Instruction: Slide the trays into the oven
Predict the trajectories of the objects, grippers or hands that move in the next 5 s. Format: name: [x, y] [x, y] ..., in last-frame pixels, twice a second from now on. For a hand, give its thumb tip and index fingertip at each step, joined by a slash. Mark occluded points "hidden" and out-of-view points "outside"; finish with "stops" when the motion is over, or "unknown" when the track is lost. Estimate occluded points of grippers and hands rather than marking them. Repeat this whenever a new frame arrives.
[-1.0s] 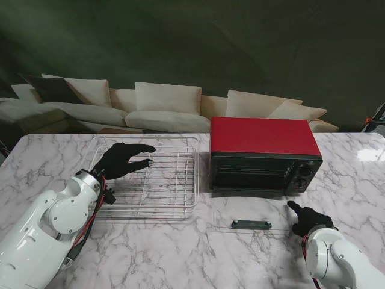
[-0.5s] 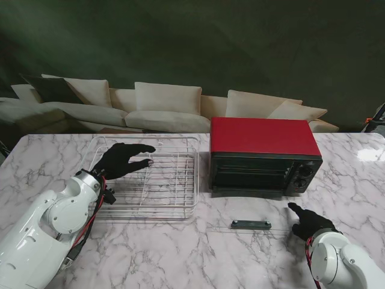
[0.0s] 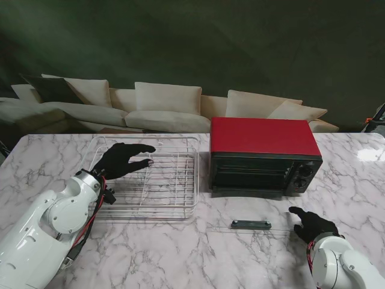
glass oven door with black handle: [250, 212] [250, 212] [250, 212] [250, 209] [251, 206] [251, 202] [252, 192] [253, 175] stops
left hand: [152, 162]/[155, 149] [152, 162]/[155, 149] [152, 162]/[155, 149] [151, 162]/[154, 150] [151, 162]/[154, 150] [151, 162]/[154, 151] [151, 162]/[154, 151] [151, 160]/[154, 149] [153, 153]/[156, 138] [154, 145]/[159, 127] [160, 152]/[163, 136]
right hand: [295, 227]/[290, 210] [291, 230]/[292, 219] [285, 222]/[294, 220] [284, 216]/[293, 217] [284, 210]/[291, 213] [285, 204]/[290, 208] [284, 198]/[287, 199] [275, 191]/[274, 184] [260, 178]/[257, 167] [246, 165]/[241, 149] [233, 159]/[226, 146]

